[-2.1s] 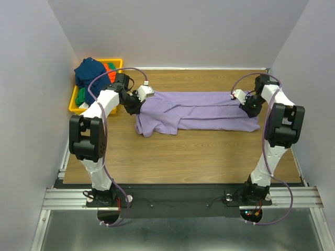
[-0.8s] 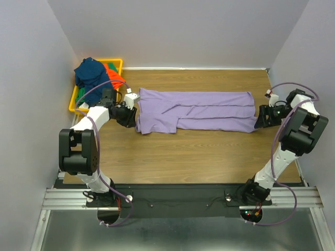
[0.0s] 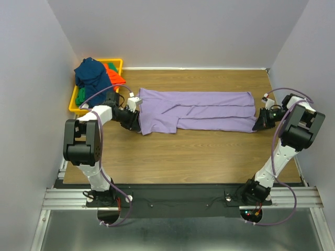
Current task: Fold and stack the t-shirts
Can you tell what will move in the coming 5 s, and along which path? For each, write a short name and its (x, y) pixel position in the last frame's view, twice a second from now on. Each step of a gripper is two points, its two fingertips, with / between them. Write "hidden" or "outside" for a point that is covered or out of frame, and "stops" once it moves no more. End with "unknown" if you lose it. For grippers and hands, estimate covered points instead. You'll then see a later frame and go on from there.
purple t-shirt: (194, 111) (193, 113) (193, 117) stops
robot's left gripper: (138, 128)/(141, 130) (138, 131)/(138, 131) (131, 134)/(131, 134) (130, 125)/(132, 128) (145, 139)/(147, 141) (148, 139)/(148, 139) (159, 114)/(159, 114) (155, 99)/(156, 99) (145, 103)/(148, 105) (147, 123)/(148, 124) (148, 99)/(148, 99)
robot's right gripper: (253, 130)/(253, 130) (254, 131)/(254, 131) (258, 137)/(259, 136) (260, 129)/(268, 127) (247, 128)/(252, 127) (247, 129)/(251, 128) (246, 129)/(250, 129) (246, 130)/(250, 129) (246, 126)/(250, 125) (241, 119)/(244, 119) (239, 140)/(241, 140)

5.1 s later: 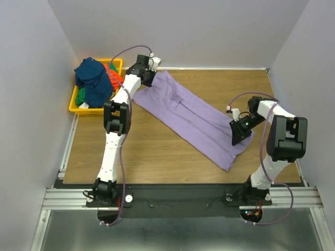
purple t-shirt: (194, 118) (194, 118) (194, 121) (194, 126) (191, 123) (188, 125) (189, 131) (187, 129) (187, 129) (187, 129) (184, 124)
robot's left gripper: (150, 84)/(151, 85) (148, 82)/(151, 83) (151, 102)/(152, 102) (154, 104)/(155, 104) (155, 88)/(157, 89) (149, 80)/(152, 81) (163, 105)/(165, 105) (158, 89)/(159, 89) (153, 91)/(156, 92) (162, 108)/(164, 108) (161, 103)/(163, 103)
robot's right gripper: (232, 144)/(234, 144) (234, 129)/(235, 128) (232, 143)/(233, 142) (229, 155)/(229, 155) (225, 144)/(226, 144) (217, 162)/(218, 161) (209, 166)/(210, 164) (204, 148)/(206, 146) (195, 127)/(198, 125) (189, 113)/(192, 113) (187, 109)/(190, 108)

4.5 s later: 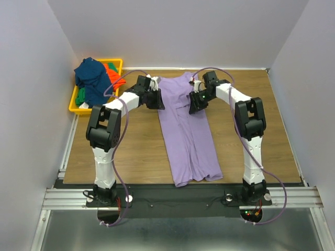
purple t-shirt: (187, 129) (184, 124) (180, 118) (179, 117) (179, 117) (179, 117) (179, 117) (179, 117) (179, 117) (179, 117) (178, 113)
robot's left gripper: (163, 108)/(164, 108) (161, 103)/(162, 103) (153, 94)/(154, 94) (144, 95)/(147, 98) (154, 156)/(154, 162) (161, 165)/(160, 170) (161, 161)/(159, 168) (161, 158)/(159, 170) (161, 162)/(158, 172) (161, 166)/(161, 166) (160, 151)/(160, 151)
robot's right gripper: (189, 113)/(192, 113) (187, 109)/(190, 108) (183, 101)/(189, 100) (200, 117)/(207, 108) (209, 166)/(210, 154) (208, 169)/(207, 157) (203, 161)/(203, 159) (207, 165)/(205, 147) (206, 166)/(203, 155) (203, 160)/(203, 160) (203, 153)/(203, 153)

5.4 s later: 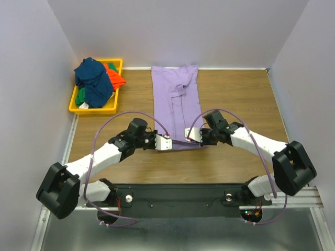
purple t-shirt: (177, 109) (177, 104) (177, 99) (177, 99) (177, 98) (178, 98) (178, 98) (178, 100) (179, 111) (177, 122) (177, 123)
robot's left gripper: (159, 138)/(159, 138) (158, 114)/(158, 114) (159, 100)/(159, 100) (158, 98)/(158, 98) (155, 84)/(157, 89) (158, 87)/(160, 90) (165, 110)/(166, 112) (162, 116)/(164, 117) (163, 128)/(164, 129) (157, 147)/(159, 151) (155, 142)/(157, 149)
robot's right gripper: (203, 140)/(203, 140) (200, 120)/(200, 120) (199, 109)/(199, 109) (198, 105)/(198, 105) (200, 97)/(203, 88) (200, 102)/(201, 100) (196, 106)/(197, 105) (196, 108)/(198, 106) (200, 123)/(203, 121) (209, 139)/(213, 134) (208, 141)/(211, 133)

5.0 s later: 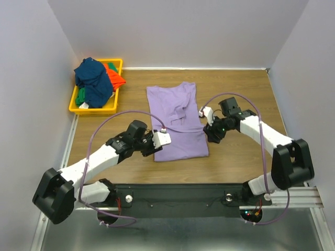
robot's left gripper: (155, 142)/(157, 149) (153, 119)/(157, 124) (155, 127)/(159, 133) (154, 127)/(157, 130) (153, 120)/(157, 125) (155, 125)/(156, 126) (156, 123)/(156, 123) (155, 121)/(155, 121) (153, 118)/(153, 118) (149, 110)/(152, 113) (151, 128)/(153, 135)
robot's right gripper: (208, 141)/(211, 133) (200, 126)/(207, 120) (198, 128)/(203, 124) (199, 128)/(202, 126) (199, 126)/(201, 125) (200, 126)/(200, 126) (199, 122)/(199, 122) (197, 117)/(197, 117) (196, 117)/(196, 117) (196, 117)/(202, 113) (200, 139)/(203, 133)

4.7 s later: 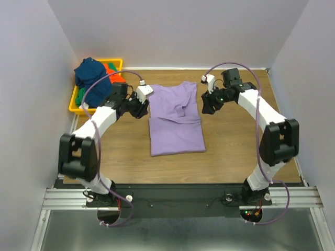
purple t-shirt: (175, 119) (175, 119) (175, 119) (174, 121) (172, 127) (170, 133) (170, 132) (169, 132) (168, 134) (171, 145) (171, 148)
robot's left gripper: (145, 108)/(148, 113) (155, 153)/(155, 160) (157, 150)/(158, 157) (157, 153)/(157, 153) (159, 158)/(159, 158) (149, 143)/(149, 143) (144, 123)/(144, 123) (145, 115)/(145, 115) (145, 119)/(145, 119) (148, 134)/(148, 134) (148, 123)/(150, 127)
robot's right gripper: (202, 113)/(206, 107) (201, 156)/(202, 149) (202, 157)/(202, 151) (202, 150)/(202, 150) (204, 148)/(204, 148) (202, 138)/(202, 138) (198, 122)/(198, 122) (195, 113)/(195, 113) (191, 116)/(191, 116) (196, 131)/(196, 131) (191, 117)/(194, 113)

